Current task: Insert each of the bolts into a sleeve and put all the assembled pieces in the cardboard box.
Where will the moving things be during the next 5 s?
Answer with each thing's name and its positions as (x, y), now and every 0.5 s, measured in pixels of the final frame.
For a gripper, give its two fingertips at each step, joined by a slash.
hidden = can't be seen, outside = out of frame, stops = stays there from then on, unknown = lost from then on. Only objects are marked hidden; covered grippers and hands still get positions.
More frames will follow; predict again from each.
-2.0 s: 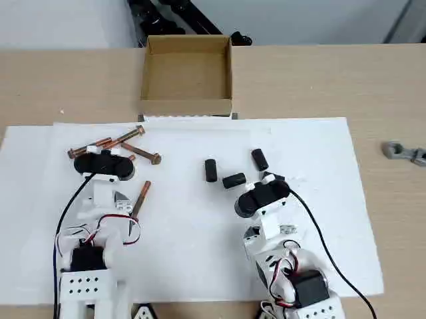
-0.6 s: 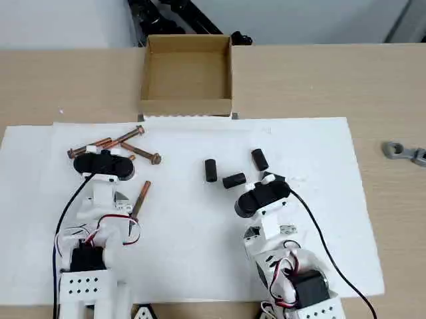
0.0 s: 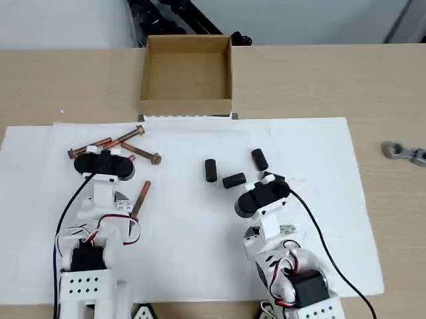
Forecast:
left gripper: (105, 181)/(111, 181) (105, 181)/(111, 181) (105, 181)/(111, 181) (107, 181)/(112, 181) (110, 181)/(115, 181) (92, 179)/(97, 179) (72, 167)/(78, 167) (74, 149)/(82, 151) (104, 142)/(120, 155) (110, 137)/(125, 149) (114, 133)/(129, 144)
right gripper: (252, 208)/(257, 205) (252, 208)/(257, 205) (252, 208)/(257, 205) (252, 208)/(257, 205) (252, 208)/(257, 205) (253, 208)/(259, 205) (260, 204)/(267, 201) (264, 191)/(280, 188) (240, 183)/(258, 174) (246, 181)/(264, 172) (250, 179)/(270, 170)

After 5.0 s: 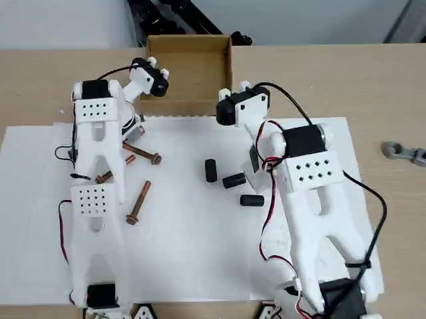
copper flange bolt: (124, 138) (124, 137) (122, 134) (101, 142) (80, 150) (59, 158) (59, 159) (59, 159) (59, 159) (59, 159) (56, 154)
black cylindrical sleeve: (210, 170) (210, 170) (209, 167) (209, 167) (209, 167) (209, 167) (208, 168) (207, 169) (208, 169) hidden (247, 134)
left gripper: (114, 133)/(129, 144) (118, 131)/(129, 142) (121, 130)/(126, 136) (98, 140)/(105, 143) (75, 149)/(84, 150) (53, 158)/(63, 158) (53, 159)/(63, 159) (53, 159)/(63, 159) (53, 159)/(63, 159) (53, 159)/(63, 159) (46, 152)/(59, 152)
right gripper: (250, 179)/(270, 170) (250, 179)/(270, 170) (250, 179)/(270, 170) (231, 177)/(252, 169) (213, 174)/(235, 168) (194, 171)/(217, 167) (193, 169)/(217, 167) (193, 171)/(214, 168) (202, 170)/(214, 168) (200, 146)/(213, 143) (225, 138)/(242, 132)

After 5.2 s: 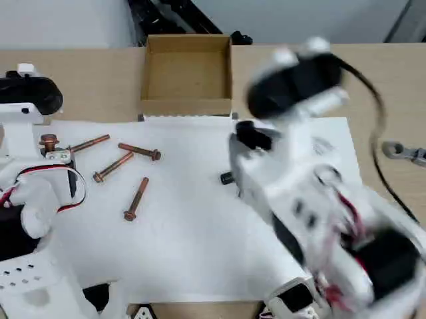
copper flange bolt: (55, 152) (102, 142) (138, 106) (173, 98) (207, 98) (227, 114) (221, 113) (221, 115) (220, 117) (219, 117) (217, 112)
black cylindrical sleeve: (247, 134) (258, 189) (235, 173) (225, 168) (218, 165) hidden hidden hidden hidden hidden hidden
left gripper: (44, 150)/(57, 149) (92, 135)/(105, 136) (130, 96)/(145, 98) (164, 89)/(181, 92) (198, 90)/(217, 93) (220, 105)/(238, 108) (212, 104)/(230, 108) (213, 106)/(231, 110) (213, 107)/(231, 111) (211, 107)/(229, 111) (210, 101)/(226, 105)
right gripper: (234, 135)/(254, 128) (244, 189)/(267, 177) (222, 172)/(243, 161) (213, 168)/(231, 155) (206, 167)/(224, 152) (206, 167)/(222, 152) (206, 167)/(222, 152) (207, 163)/(223, 149) (207, 159)/(224, 146) (207, 155)/(223, 143) (207, 155)/(223, 143)

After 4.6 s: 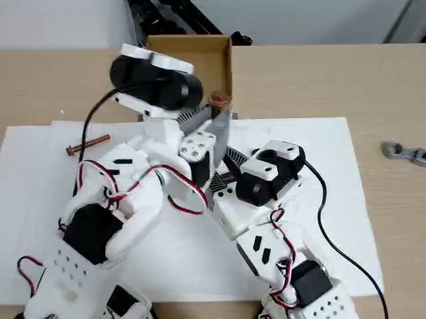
copper flange bolt: (218, 116) (217, 110) (214, 108) (211, 123) (215, 142) (214, 122) (213, 77) (217, 58) (224, 76) (222, 83) (220, 86)
black cylindrical sleeve: hidden hidden hidden hidden (214, 149) (214, 123) (213, 78) (217, 60) (225, 78) (222, 81) (219, 85)
left gripper: (210, 106)/(228, 110) (210, 100)/(226, 104) (207, 98)/(223, 101) (203, 115)/(219, 118) (206, 136)/(233, 147) (163, 128)/(182, 137) (101, 132)/(110, 133) (69, 146)/(79, 144) (70, 147)/(82, 145) (70, 147)/(82, 145) (68, 150)/(80, 147)
right gripper: (207, 155)/(223, 142) (207, 155)/(223, 143) (206, 155)/(222, 143) (205, 155)/(221, 144) (208, 152)/(224, 140) (204, 123)/(223, 115) (202, 78)/(222, 73) (208, 62)/(225, 58) (218, 79)/(233, 77) (218, 82)/(238, 79) (231, 90)/(250, 87)

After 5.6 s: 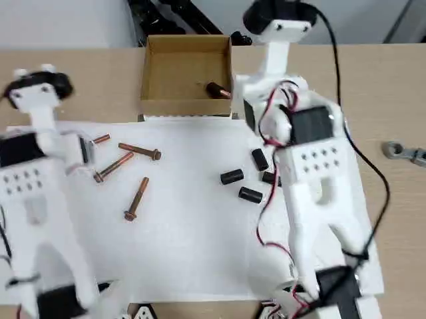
left gripper: (67, 153)/(79, 150) (55, 159)/(67, 154) (69, 166)/(87, 152) (59, 161)/(73, 145) (58, 159)/(70, 145) (67, 161)/(77, 145) (75, 159)/(83, 142) (81, 153)/(87, 138) (82, 149)/(85, 139) (80, 147)/(84, 138) (70, 146)/(76, 136)
right gripper: (246, 100)/(265, 97) (259, 136)/(280, 134) (259, 137)/(280, 135) (259, 137)/(280, 135) (259, 137)/(280, 135) (259, 137)/(280, 135) (258, 139)/(278, 137) (257, 142)/(277, 140) stops

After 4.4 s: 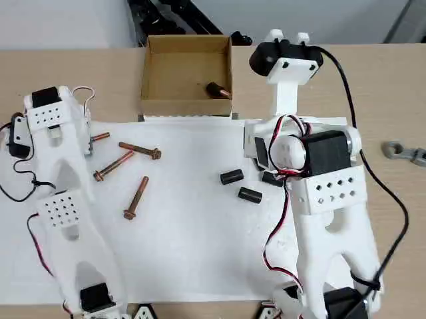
left gripper: (83, 147)/(85, 138) (72, 146)/(77, 137) (62, 145)/(69, 135) (52, 143)/(62, 134) (47, 136)/(60, 139) (54, 142)/(67, 148) (57, 145)/(71, 155) (64, 143)/(76, 157) (72, 141)/(83, 159) (76, 141)/(84, 157) (76, 140)/(83, 153)
right gripper: (256, 143)/(276, 141) (256, 143)/(276, 141) (256, 143)/(276, 141) (256, 144)/(276, 142) (254, 149)/(274, 147) (258, 151)/(278, 149) stops

